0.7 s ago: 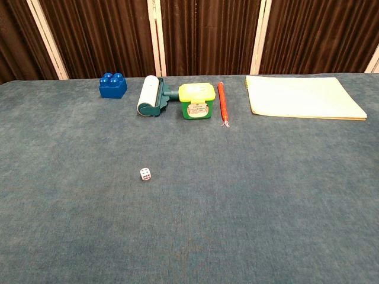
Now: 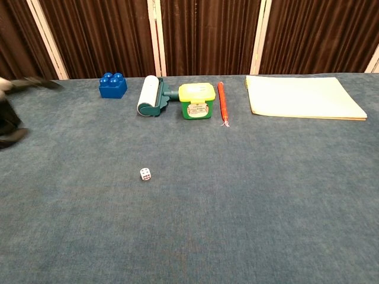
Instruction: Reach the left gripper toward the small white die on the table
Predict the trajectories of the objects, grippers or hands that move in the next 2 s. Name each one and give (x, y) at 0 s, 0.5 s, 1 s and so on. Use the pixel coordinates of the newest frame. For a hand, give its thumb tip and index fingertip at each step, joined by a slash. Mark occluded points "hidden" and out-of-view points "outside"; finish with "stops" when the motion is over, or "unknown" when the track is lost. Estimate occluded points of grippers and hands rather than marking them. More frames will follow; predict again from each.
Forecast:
five-fingered robot hand: (27, 131)/(62, 88) (97, 181)/(129, 149) (111, 195)/(141, 163) (115, 201)/(145, 168) (97, 180)/(124, 151)

